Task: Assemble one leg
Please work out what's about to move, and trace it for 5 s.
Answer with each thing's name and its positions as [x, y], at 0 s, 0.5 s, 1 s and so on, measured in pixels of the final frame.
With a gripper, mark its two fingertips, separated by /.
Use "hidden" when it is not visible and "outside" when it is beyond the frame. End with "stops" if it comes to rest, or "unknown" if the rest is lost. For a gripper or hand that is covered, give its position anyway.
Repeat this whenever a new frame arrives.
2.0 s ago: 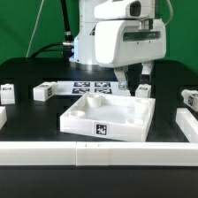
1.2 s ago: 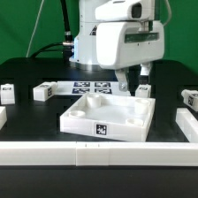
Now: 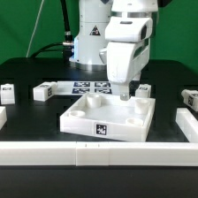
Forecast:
white square tabletop: [110, 116] [110, 116] [110, 116] [109, 118] [108, 120] [113, 123] [117, 124] [136, 128] [144, 130] stops
gripper: [126, 99]/[134, 89] [117, 109]/[126, 98] [118, 109]/[126, 99] [122, 104]/[123, 103] [121, 104]/[122, 103] [121, 107]/[121, 106] [120, 107]/[120, 106] [139, 112]/[139, 111] [140, 112]/[140, 111] [141, 116]/[138, 108] [141, 119]/[137, 106]

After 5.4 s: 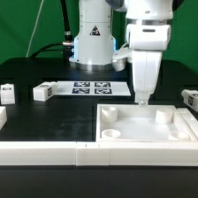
white table leg: [194, 100] [194, 100] [194, 100] [194, 100] [194, 100] [194, 100] [194, 100] [194, 100] [194, 100] [194, 101] [186, 88]
gripper: [143, 107]/[143, 95] [149, 95]/[156, 86] [151, 93]/[172, 87] [173, 90]/[196, 86] [172, 89]/[194, 85] [173, 84]/[194, 82] [182, 90]/outside [182, 96]/outside [182, 98]/outside [188, 97]/[196, 96] [187, 96]/[196, 96]

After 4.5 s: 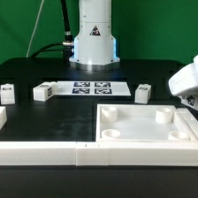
white table leg: [194, 101] [186, 88] [179, 75] [183, 77] [169, 74] [158, 72] [172, 73] [178, 76] [176, 76] [186, 86] [184, 95]
gripper: [188, 97]/[196, 96] [187, 96]/[196, 96] [171, 73]/[181, 72] [175, 77]/[186, 76] [156, 75]/[167, 74] [149, 74]/[160, 73] [161, 76]/[173, 75] [166, 79]/[178, 78] [166, 80]/[178, 80] [175, 89]/[188, 88] [173, 99]/[186, 98]

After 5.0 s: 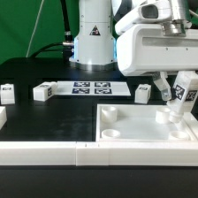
white square tabletop: [144, 130] [144, 130] [144, 130] [144, 130] [142, 129] [139, 128] [136, 127] stops
white table leg: [184, 95] [187, 99] [191, 105] [188, 107] [183, 109] [178, 112] [173, 115] [173, 116] stops
gripper: [173, 99]/[186, 98] [176, 103]/[189, 102] [179, 110]/[192, 109] [178, 111]/[191, 110] [175, 112]/[187, 111] [173, 117]/[186, 116] [162, 118]/[179, 117] [156, 119]/[185, 116] [156, 108]/[187, 106] [160, 102]/[190, 99] [161, 109]/[190, 102]

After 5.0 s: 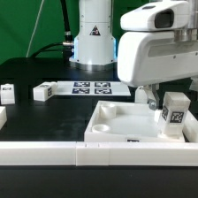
white square tabletop: [136, 127] [136, 127] [138, 127] [140, 127] [143, 128] [145, 129] [147, 130] stops
white table leg: [174, 116] [174, 116] [177, 116] [179, 116] [181, 116] [182, 117] [183, 117] stops
gripper: [161, 109]/[190, 102] [162, 112]/[189, 103] [169, 109]/[183, 105] [170, 109]/[187, 107] [175, 108]/[193, 109] [179, 108]/[194, 111] [182, 107]/[196, 113] [171, 107]/outside [169, 109]/outside [168, 113]/outside [175, 112]/[192, 109]

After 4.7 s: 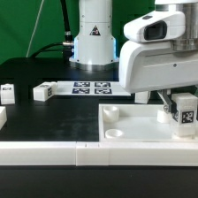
gripper: [172, 112]/[195, 109] [175, 111]/[193, 110] [177, 110]/[194, 112] [180, 109]/[192, 114] [185, 109]/[193, 114] [176, 106]/outside [171, 106]/outside [169, 111]/outside [172, 112]/[196, 109] [175, 111]/[193, 110] [174, 110]/[191, 113]

